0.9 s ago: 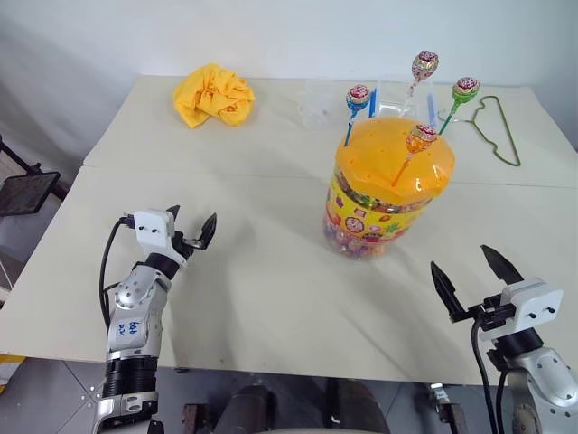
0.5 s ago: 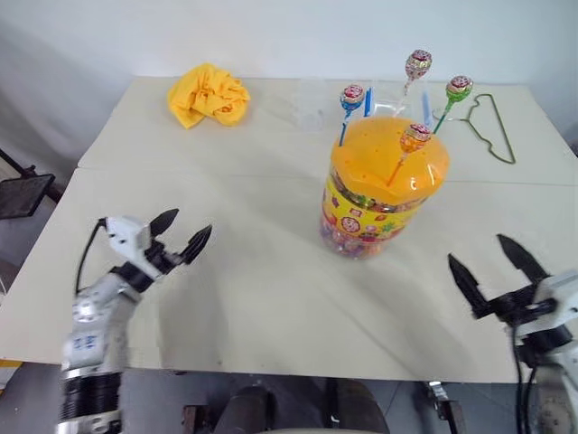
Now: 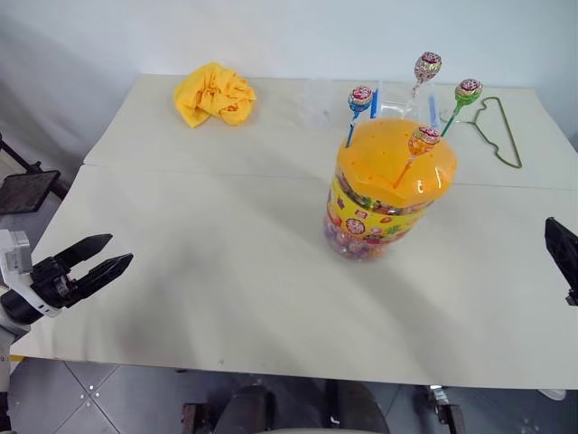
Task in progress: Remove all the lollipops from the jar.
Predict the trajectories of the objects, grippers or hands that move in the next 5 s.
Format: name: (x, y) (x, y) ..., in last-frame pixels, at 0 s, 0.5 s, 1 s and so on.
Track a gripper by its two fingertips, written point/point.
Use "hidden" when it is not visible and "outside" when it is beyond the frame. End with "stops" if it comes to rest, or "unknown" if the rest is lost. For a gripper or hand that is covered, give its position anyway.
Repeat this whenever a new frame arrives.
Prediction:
blue lollipop: (355, 109) (355, 109) (355, 109) (358, 95) (186, 150) (153, 221) (127, 278) (127, 278) hidden (127, 278) (127, 278)
orange lollipop: (414, 150) (414, 150) (414, 150) (414, 150) (414, 150) (414, 150) (414, 150) (414, 150) (414, 150) (414, 150) (426, 108)
left gripper: (113, 235)/(134, 255) (241, 142)/(248, 182) (342, 109)/(351, 135) (360, 101)/(364, 104) (191, 153)/(192, 156) (142, 217)/(152, 221) (90, 250)/(105, 259) (193, 175)/(204, 219) (359, 151)/(358, 204) (436, 145)/(440, 193) (435, 112)/(438, 115)
right gripper: (548, 218)/(576, 203) (558, 245)/(576, 226) (564, 245)/(576, 222) (543, 250)/(576, 212) (487, 263)/(514, 196) (472, 286)/(488, 219) (477, 288)/(488, 225) (513, 230)/(538, 187) (544, 244)/(574, 193) (540, 268)/(576, 215) (531, 262)/(573, 205)

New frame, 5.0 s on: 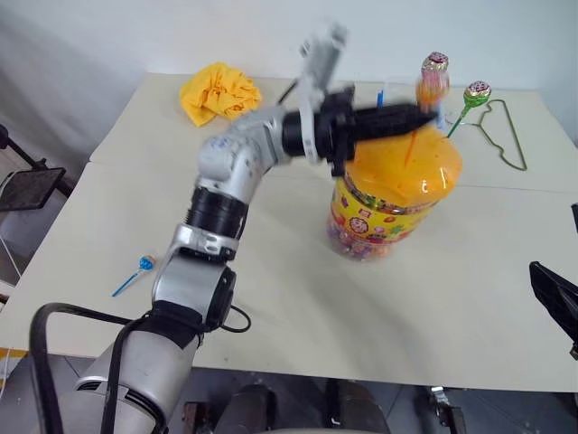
orange lollipop: (426, 108) (229, 181) (155, 281) (181, 257) stops
green lollipop: (457, 100) (457, 100) (457, 100) (457, 100) (457, 100) (453, 100) (546, 47) (523, 268) (512, 279) stops
left gripper: (435, 112)/(438, 115) (237, 183)/(239, 186) (162, 282)/(164, 285) (138, 269)/(157, 286) (174, 193)/(186, 226) (190, 163)/(201, 206) (218, 164)/(226, 213) (235, 191)/(238, 241) (238, 188)/(239, 239) (208, 160)/(222, 194) (211, 159)/(227, 197)
right gripper: (531, 262)/(573, 205) (454, 271)/(469, 206) (415, 310)/(408, 236) (442, 278)/(454, 217) (432, 160)/(459, 134) (428, 110)/(448, 103) (528, 50)/(536, 47) (513, 269)/(518, 267) (517, 240)/(543, 232) (417, 124)/(435, 104) (402, 96)/(413, 87)

